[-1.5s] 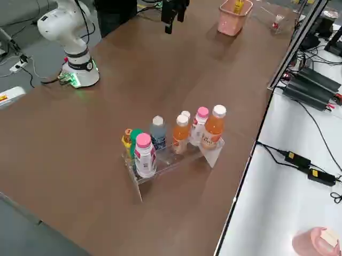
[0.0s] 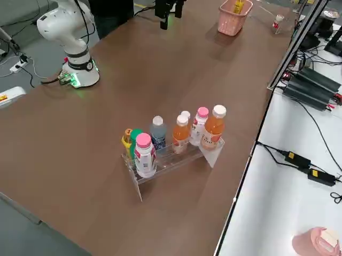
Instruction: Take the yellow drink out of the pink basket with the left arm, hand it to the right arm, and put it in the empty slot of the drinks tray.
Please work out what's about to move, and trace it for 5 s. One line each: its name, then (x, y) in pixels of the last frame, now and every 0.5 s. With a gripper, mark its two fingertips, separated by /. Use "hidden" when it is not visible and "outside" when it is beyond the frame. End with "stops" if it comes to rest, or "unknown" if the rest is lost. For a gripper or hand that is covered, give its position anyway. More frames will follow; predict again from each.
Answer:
robot's left gripper: outside outside outside outside outside (259, 2)/outside (257, 1)/outside outside (253, 5)/(256, 0) (253, 4)/outside (251, 6)/(254, 2)
robot's right gripper: (165, 29)/(178, 19) (166, 29)/(179, 18) (165, 28)/(178, 17) (169, 25)/(180, 15) (169, 20)/(181, 10) (164, 20)/(176, 10) stops

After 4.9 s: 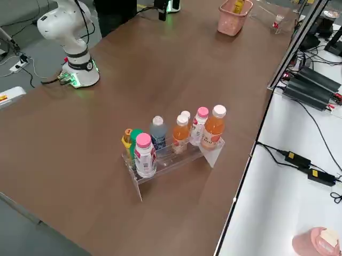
yellow drink bottle: (237, 11) (237, 11) (237, 11) (237, 11) (237, 11) (237, 11) (237, 11) (237, 11) (241, 8) (248, 2) hidden
robot's left gripper: (251, 6)/(254, 2) (251, 5)/(254, 2) (251, 6)/(253, 3) (250, 6)/(252, 2) (249, 6)/(251, 3) (249, 6)/(251, 4) (250, 6)/(251, 4) (250, 6)/(251, 4) (254, 2)/(255, 1) outside outside

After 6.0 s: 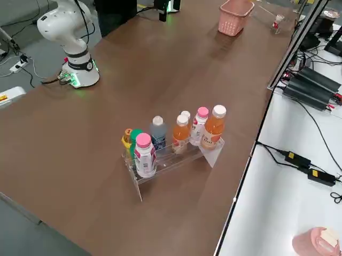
yellow drink bottle: hidden hidden (241, 1) (238, 5) (233, 10) (228, 17) (221, 26) (219, 36) (218, 41) (216, 45) (217, 46)
robot's left gripper: outside outside outside outside outside (238, 8)/(240, 7) (232, 14)/(234, 13) (227, 27)/(229, 26) (228, 35)/(230, 33) (225, 36)/(227, 34) (225, 37)/(228, 35)

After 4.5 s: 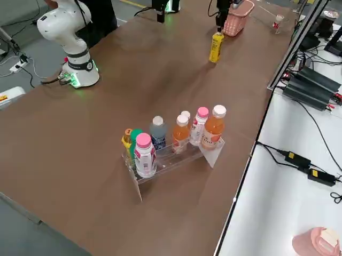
robot's left gripper: (225, 36)/(227, 34) (225, 37)/(228, 35) (225, 37)/(228, 35) (226, 37)/(229, 34) (229, 32)/(234, 27) (240, 11)/(245, 4) outside outside outside stops
robot's right gripper: (162, 22)/(176, 12) (162, 22)/(176, 12) (162, 22)/(176, 12) (163, 22)/(176, 12) (167, 20)/(179, 9) (184, 5)/outside (202, 5)/outside (219, 18)/(227, 9) (219, 31)/(224, 25) (219, 35)/(224, 30) (220, 40)/(226, 35)

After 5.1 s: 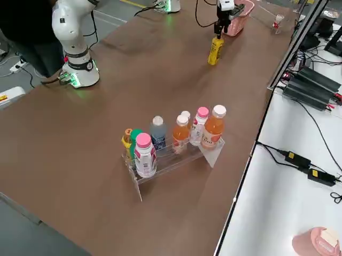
yellow drink bottle: (216, 49) (216, 49) (216, 49) (216, 49) (216, 49) (216, 49) (207, 48) (197, 47) (186, 46) (181, 58) (176, 73)
robot's right gripper: (220, 40)/(226, 35) (216, 43)/(222, 39) (217, 44)/(223, 39) (217, 42)/(223, 37) (217, 40)/(223, 36) (219, 40)/(222, 38) (222, 33)/(225, 30) (221, 12)/(225, 9) (199, 21)/(202, 18) (171, 38)/(175, 34) (165, 38)/(170, 34)

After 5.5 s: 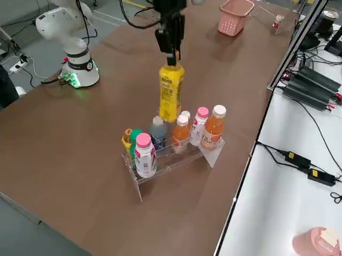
yellow drink bottle: (171, 89) (174, 109) (177, 115) (179, 118) (176, 124) (173, 129) (172, 134) (175, 136) (177, 138) stops
robot's right gripper: (172, 64)/(176, 59) (174, 90)/(178, 84) (178, 95)/(181, 89) (178, 101)/(182, 94) (168, 109)/(174, 103) (170, 117)/(176, 110) (171, 117)/(178, 111) (174, 119)/(181, 113) (176, 120)/(183, 114) (177, 123)/(183, 116) (177, 123)/(183, 117)

